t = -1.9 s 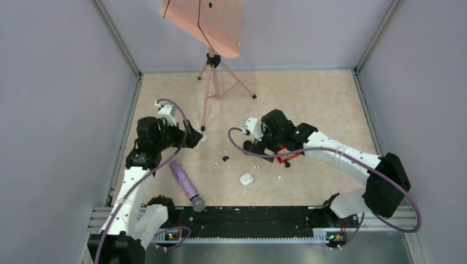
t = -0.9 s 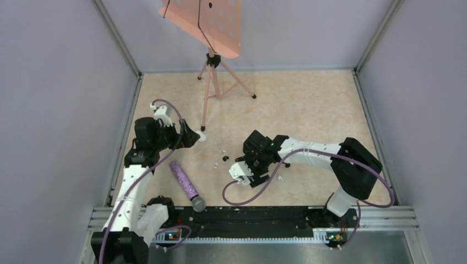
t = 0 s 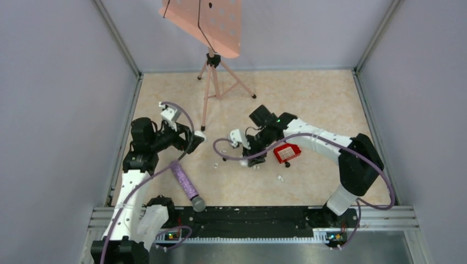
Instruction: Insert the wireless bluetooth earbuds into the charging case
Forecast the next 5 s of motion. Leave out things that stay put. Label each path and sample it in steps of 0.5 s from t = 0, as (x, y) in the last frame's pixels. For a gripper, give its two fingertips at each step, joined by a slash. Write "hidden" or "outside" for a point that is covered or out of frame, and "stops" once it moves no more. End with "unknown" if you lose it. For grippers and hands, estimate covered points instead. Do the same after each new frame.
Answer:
white charging case: (245, 162) (242, 156) (239, 155) (238, 156) (239, 154) (245, 141) (245, 138) (246, 138) (246, 138) (247, 137) (247, 134)
robot's left gripper: (189, 128)/(204, 138) (221, 136)/(220, 157) (237, 149)/(234, 162) (241, 151)/(239, 158) (241, 149)/(240, 155) (245, 139)/(246, 145) (247, 136)/(248, 142) stops
robot's right gripper: (248, 165)/(246, 157) (245, 161)/(242, 153) (242, 161)/(238, 152) (242, 161)/(237, 152) (244, 161)/(237, 144) (251, 142)/(251, 126) (249, 143)/(249, 135) (251, 144)/(251, 139) (248, 145)/(248, 131) (249, 138)/(250, 126) (250, 131)/(253, 120)

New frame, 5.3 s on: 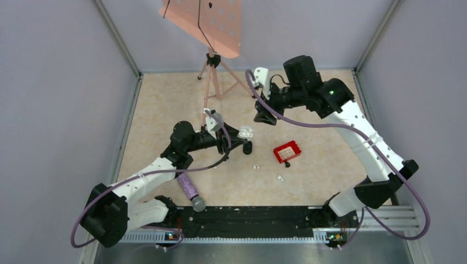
white charging case: (246, 132) (234, 125) (219, 122) (213, 121) (212, 121) (211, 121) (211, 121) (210, 122) (213, 124) (221, 123) (224, 118)
robot's left gripper: (246, 135)/(247, 140) (234, 127)/(236, 132) (221, 127)/(224, 130) (213, 125)/(217, 128) (213, 125)/(217, 128) (212, 125)/(216, 128) (211, 125)/(215, 128) (211, 126)/(215, 128) (212, 126)/(215, 129) (222, 130)/(225, 133) (226, 117)/(229, 121)
robot's right gripper: (255, 119)/(258, 107) (272, 157)/(275, 148) (262, 155)/(263, 149) (270, 165)/(271, 159) (277, 174)/(278, 167) (276, 177)/(277, 171) (278, 179)/(279, 173) (278, 179)/(279, 174) (279, 176)/(279, 174) (256, 133)/(256, 130) (234, 109)/(235, 105)

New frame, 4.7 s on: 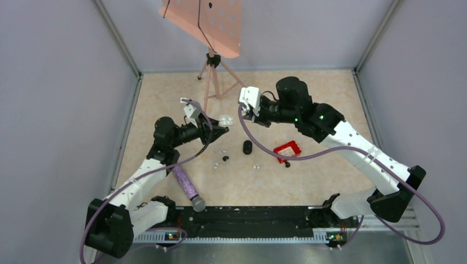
white charging case: (225, 120) (223, 115) (220, 110) (219, 107) (218, 107) (218, 108) (218, 109) (219, 110) (221, 111) (211, 108) (198, 106)
white earbud: hidden hidden hidden hidden hidden hidden hidden hidden (223, 113) (212, 110) (200, 107)
robot's left gripper: (226, 124)/(228, 128) (225, 116)/(228, 120) (223, 111)/(226, 114) (223, 111)/(226, 114) (223, 110)/(226, 114) (221, 108)/(224, 112) (220, 110)/(223, 113) (222, 111)/(225, 115) (224, 115)/(226, 119) (207, 112)/(211, 114) (196, 111)/(200, 113)
robot's right gripper: (243, 116)/(244, 112) (231, 101)/(232, 98) (227, 103)/(228, 100) (225, 101)/(226, 98) (224, 102)/(225, 99) (222, 103)/(224, 99) (220, 110)/(225, 99) (229, 113)/(238, 89) (238, 125)/(242, 111) (241, 146)/(244, 139) (231, 149)/(233, 142)

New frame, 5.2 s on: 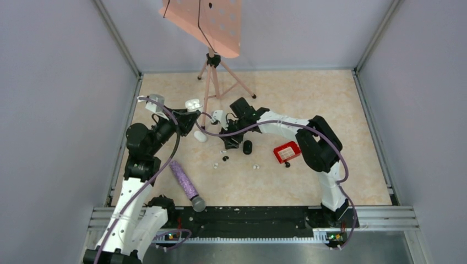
white charging case: (193, 105) (192, 105) (191, 105) (190, 105) (190, 105) (190, 105) (190, 104) (195, 100) (203, 94) (202, 94) (199, 96)
white earbud: (194, 106) (193, 106) (192, 106) (192, 106) (191, 106) (191, 106) (192, 106) (197, 102) (205, 96) (204, 96) (200, 98)
robot's left gripper: (195, 109)/(199, 111) (194, 110)/(198, 111) (192, 110)/(196, 111) (192, 110)/(196, 111) (192, 109)/(196, 111) (191, 109)/(196, 110) (191, 109)/(195, 110) (203, 106)/(206, 108) (209, 97)/(212, 99) (200, 99)/(204, 101) (199, 102)/(203, 104)
robot's right gripper: (225, 148)/(227, 140) (221, 154)/(222, 146) (217, 153)/(218, 146) (217, 153)/(218, 147) (217, 154)/(218, 147) (219, 152)/(220, 146) (221, 151)/(221, 148) (227, 141)/(227, 140) (227, 100)/(227, 99) (261, 139)/(262, 139) (265, 144)/(265, 144)

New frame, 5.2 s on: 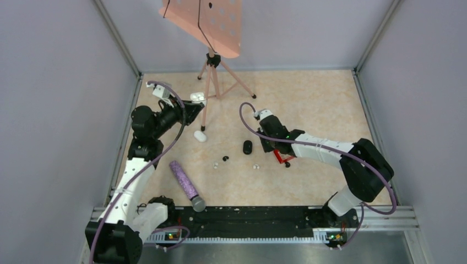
white charging case: (198, 97) (197, 98) (196, 100) (196, 100) (195, 101) (195, 101) (195, 101) (196, 101) (197, 106) stops
white earbud: (199, 98) (199, 100) (198, 101) (197, 102) (197, 102) (196, 102) (196, 102) (198, 103) (198, 107) stops
robot's left gripper: (199, 102)/(203, 104) (198, 104)/(202, 105) (198, 105)/(202, 107) (197, 105)/(201, 107) (197, 105)/(201, 107) (197, 105)/(201, 107) (197, 106)/(201, 107) (198, 106)/(202, 108) (201, 111)/(205, 113) (196, 112)/(200, 114) (195, 112)/(200, 115)
robot's right gripper: (264, 144)/(265, 144) (275, 139)/(279, 137) (284, 149)/(288, 146) (285, 148)/(289, 146) (286, 147)/(290, 145) (288, 152)/(293, 149) (289, 148)/(291, 147) (282, 142)/(284, 140) (258, 166)/(259, 165) (267, 177)/(269, 175) (264, 168)/(266, 162)

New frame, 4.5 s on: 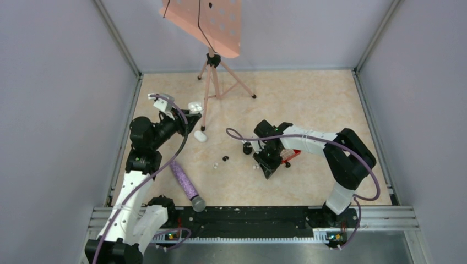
white charging case: (195, 107) (194, 108) (194, 107) (194, 107) (193, 106) (194, 106) (196, 107) (211, 114) (220, 119) (220, 117) (220, 115)
white earbud: (196, 109) (196, 109) (195, 109) (195, 108) (195, 108) (195, 108) (198, 109) (213, 116) (223, 120) (223, 118) (223, 116)
white earbud: hidden (266, 172) hidden hidden hidden hidden hidden hidden (222, 111) (218, 110) (216, 109)
robot's left gripper: (196, 112)/(200, 114) (195, 112)/(200, 115) (194, 111)/(199, 113) (194, 111)/(199, 113) (194, 111)/(199, 113) (194, 111)/(198, 113) (198, 111)/(202, 113) (216, 114)/(218, 117) (223, 119)/(223, 124) (222, 116)/(223, 121) (222, 115)/(222, 120)
robot's right gripper: (267, 177)/(269, 175) (264, 167)/(266, 162) (266, 175)/(263, 168) (267, 177)/(264, 170) (267, 176)/(264, 170) (264, 173)/(262, 169) (254, 161)/(253, 157) (229, 117)/(229, 113) (221, 113)/(220, 109) (216, 112)/(216, 109) (214, 109)/(213, 105)

